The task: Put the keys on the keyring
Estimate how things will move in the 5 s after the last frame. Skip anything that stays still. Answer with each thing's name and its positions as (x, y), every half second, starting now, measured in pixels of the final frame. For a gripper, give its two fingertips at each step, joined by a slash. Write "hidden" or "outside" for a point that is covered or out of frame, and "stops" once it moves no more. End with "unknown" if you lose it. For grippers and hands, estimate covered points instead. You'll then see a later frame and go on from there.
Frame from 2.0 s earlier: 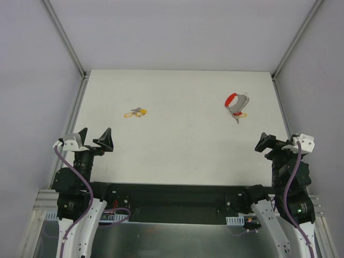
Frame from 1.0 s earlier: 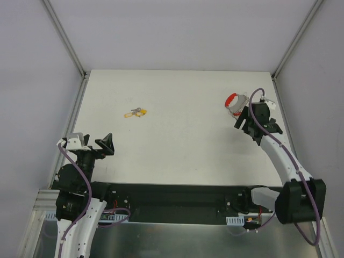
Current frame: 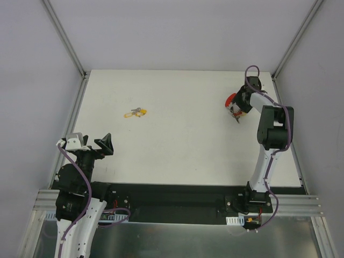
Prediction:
metal keyring holder with red handle: (236, 105) (226, 108) (201, 128) (180, 149) (178, 151) (178, 151) (178, 151) (181, 148) (183, 145) (183, 143) (180, 143)
robot's left gripper: (87, 134)/(109, 133) (87, 134)/(109, 133) (87, 134)/(109, 133) (90, 134)/(112, 133) (96, 133)/(117, 134) (97, 133)/(118, 134) (98, 133)/(119, 135) (100, 133)/(121, 135) (100, 133)/(121, 136) (102, 133)/(122, 136) (105, 133)/(125, 137)
robot's right gripper: (234, 103)/(242, 109) (235, 107)/(235, 107) (207, 129)/(207, 129) (196, 136)/(204, 134) (191, 151)/(198, 148) (184, 146)/(188, 144) (185, 145)/(186, 145) (189, 141)/(189, 141) (198, 119)/(198, 119) (183, 148)/(183, 148) (173, 149)/(173, 149)

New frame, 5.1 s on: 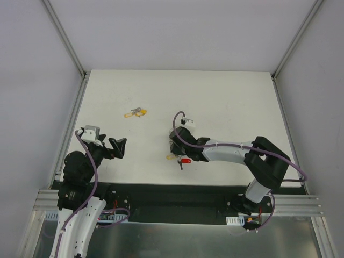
key with yellow tag: (131, 114) (131, 114) (131, 114) hidden (131, 114) (131, 114) (131, 115) (135, 124) (141, 137) (144, 145) (144, 148)
robot's left gripper: (106, 133)/(125, 137) (115, 134)/(133, 138) (134, 135)/(148, 138) (134, 118)/(149, 116) (136, 109)/(142, 108) (130, 108)/(136, 107) (132, 114)/(136, 114) (136, 120)/(136, 120) (137, 136)/(140, 135) (141, 143)/(147, 142) (146, 147)/(150, 148)
robot's right gripper: (171, 147)/(173, 148) (171, 141)/(177, 140) (182, 138)/(194, 133) (186, 138)/(199, 130) (190, 140)/(204, 132) (190, 139)/(205, 132) (191, 139)/(206, 131) (191, 139)/(206, 131) (190, 139)/(205, 131) stops

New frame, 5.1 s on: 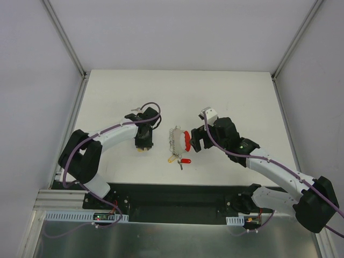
key with yellow tag: (144, 148) (144, 148) (144, 148) (147, 146) (150, 137) hidden hidden (181, 140) (185, 144) (185, 146) (186, 149)
robot's left gripper: (145, 148)/(148, 148) (145, 149)/(148, 148) (148, 148)/(149, 148) (148, 146)/(148, 146) (151, 131)/(151, 131) (167, 123)/(168, 124) (176, 130)/(176, 131) (181, 139)/(181, 139) (185, 140)/(185, 141) (187, 142)/(187, 142) (186, 135)/(186, 143)
robot's right gripper: (190, 141)/(204, 133) (189, 142)/(203, 133) (189, 142)/(203, 133) (189, 143)/(203, 134) (188, 144)/(200, 135) (188, 141)/(199, 130) (188, 140)/(192, 132) (186, 143)/(188, 136) (185, 145)/(187, 139) (186, 145)/(187, 140) (188, 143)/(188, 143)

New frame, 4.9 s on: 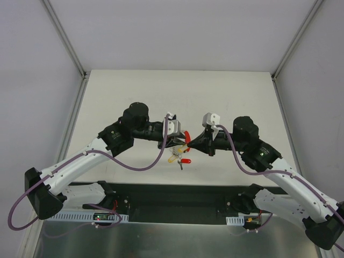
key with yellow tag: (183, 148) (196, 150) (209, 152) (213, 151) (214, 149) (216, 147) (216, 147) (216, 147) (216, 145) (217, 140) (218, 140)
robot's left gripper: (187, 138)/(187, 143) (158, 116)/(169, 132) (128, 119)/(144, 131) (121, 119)/(138, 129) stops
robot's right gripper: (188, 144)/(188, 144) (199, 144)/(199, 144) (212, 148)/(212, 148) (211, 142)/(212, 141) (211, 144)/(215, 142) (215, 139)/(218, 138) (214, 140)/(216, 140) (215, 141)/(215, 141) (217, 139)/(217, 139) (216, 135)/(216, 134) (205, 131)/(214, 125)

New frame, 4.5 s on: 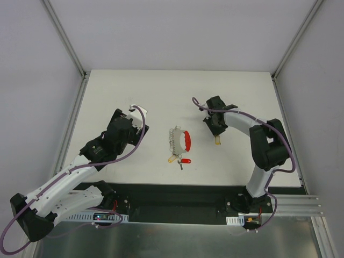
metal keyring holder with red handle: (180, 142) (180, 142) (180, 142) (180, 142) (184, 139) (183, 138) (182, 137) (173, 138) (167, 139) (167, 137) (167, 135)
robot's left gripper: (121, 120)/(138, 130) (119, 120)/(136, 130) (110, 118)/(129, 126) stops
robot's right gripper: (216, 135)/(216, 135) (202, 131)/(211, 125) (176, 154)/(182, 148) (178, 155)/(180, 153) (191, 147)/(194, 145) (190, 140)/(196, 138) (191, 137)/(197, 136) (180, 136)/(181, 136) (175, 141)/(180, 135) (173, 151)/(178, 143) (178, 144)/(184, 138)

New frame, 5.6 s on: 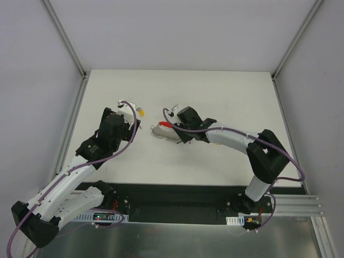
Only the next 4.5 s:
metal keyring holder with red handle: (168, 132) (168, 132) (168, 132) (167, 132) (167, 133) (167, 138) (167, 151) (167, 155) (166, 153) (165, 151)
robot's left gripper: (111, 119)/(130, 127) (111, 119)/(130, 127) (111, 119)/(130, 127) (111, 119)/(130, 127) (111, 119)/(130, 127) (112, 119)/(131, 127) (129, 121)/(146, 135) (146, 127)/(156, 146) (119, 117)/(138, 130) (114, 116)/(135, 128)
robot's right gripper: (182, 137)/(188, 132) (175, 145)/(177, 142) (174, 143)/(177, 141) (174, 142)/(175, 140) (175, 141)/(175, 141) (176, 140)/(176, 140) (170, 145)/(170, 145) (173, 144)/(173, 144) (177, 145)/(177, 145) (174, 143)/(175, 142)

